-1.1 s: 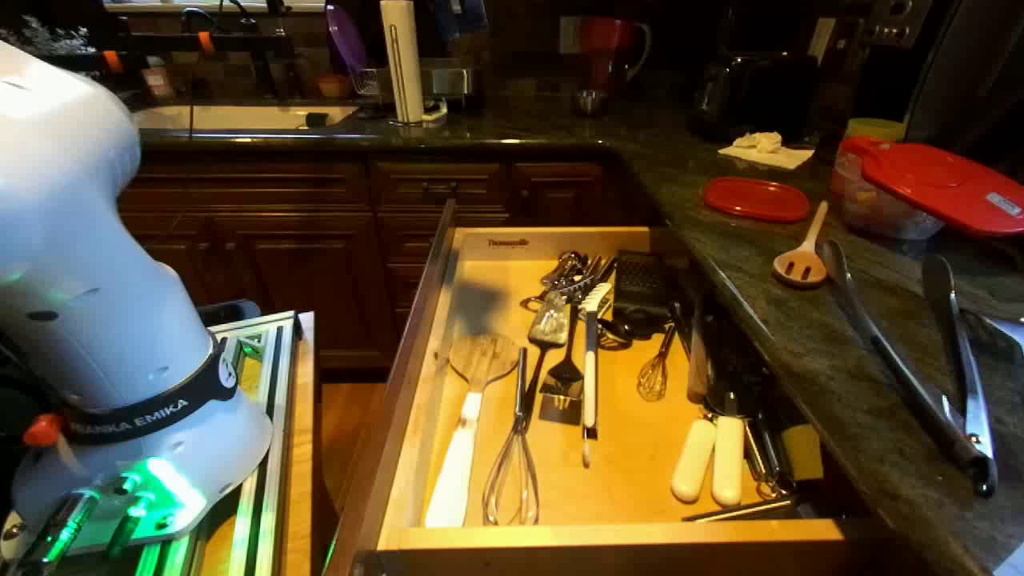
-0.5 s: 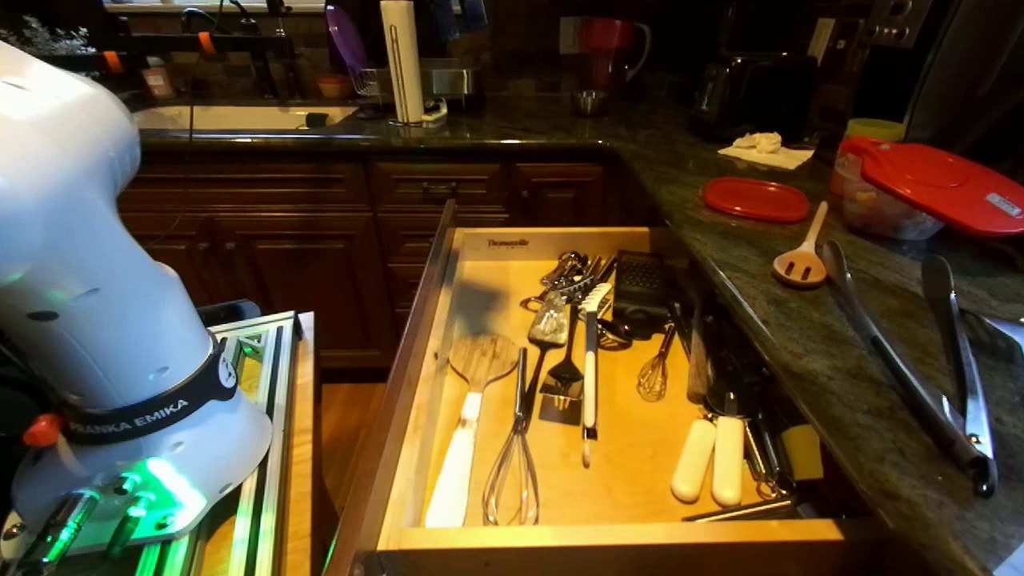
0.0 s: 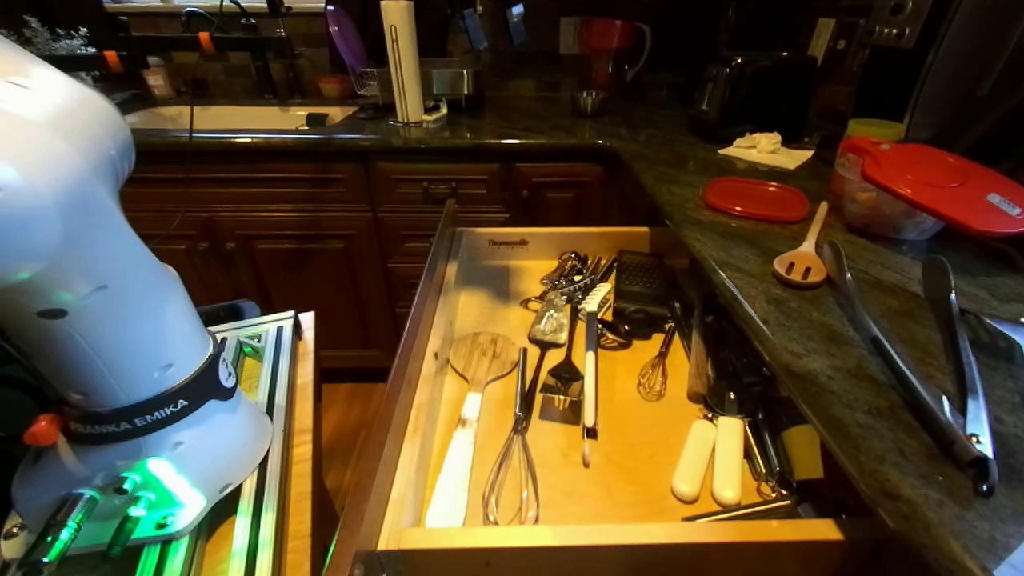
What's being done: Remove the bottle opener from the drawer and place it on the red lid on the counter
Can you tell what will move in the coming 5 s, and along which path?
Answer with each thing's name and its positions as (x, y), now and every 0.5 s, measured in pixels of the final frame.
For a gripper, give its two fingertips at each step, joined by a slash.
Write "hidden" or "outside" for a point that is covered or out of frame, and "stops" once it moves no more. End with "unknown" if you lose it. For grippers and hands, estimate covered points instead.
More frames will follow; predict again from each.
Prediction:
black robot gripper: outside outside (507, 186)/(547, 194) (516, 209)/(561, 216) (518, 214)/(564, 220) (523, 226)/(567, 232) (530, 244)/(573, 249) (540, 259)/(584, 263) (545, 265)/(584, 268) (546, 263)/(579, 266) (548, 260)/(573, 263)

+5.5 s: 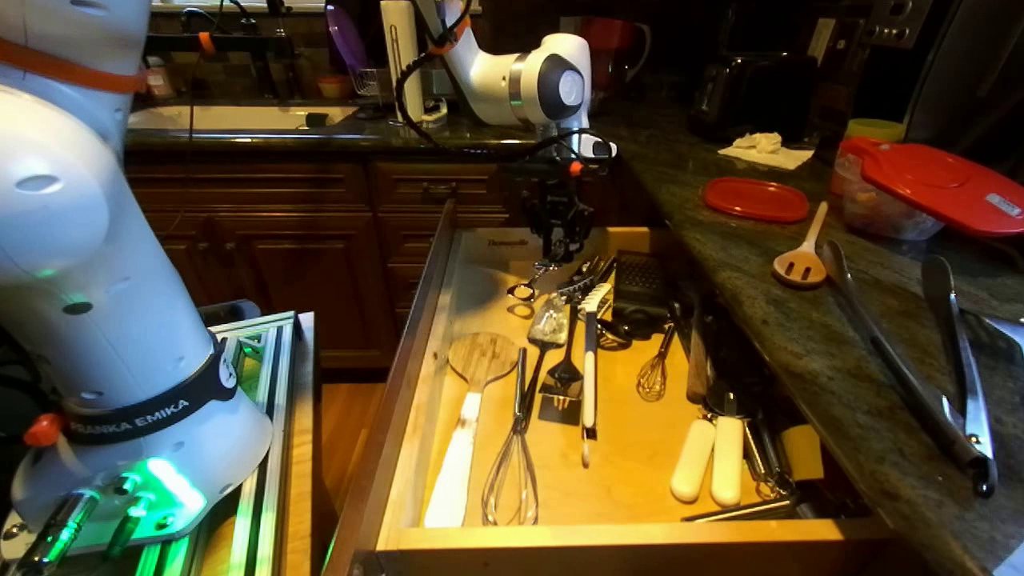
metal bottle opener: (546, 266) (547, 234) (577, 185) (611, 167) (662, 157) (744, 139) (747, 162) (750, 186) stops
black robot gripper: (549, 256)/(566, 259) (550, 223)/(568, 225) (575, 176)/(594, 176) (603, 158)/(622, 158) (651, 148)/(670, 148) (730, 134)/(747, 131) (730, 156)/(751, 152) (730, 178)/(754, 173) (715, 168)/(764, 160) (699, 132)/(746, 128) (668, 73)/(712, 71)

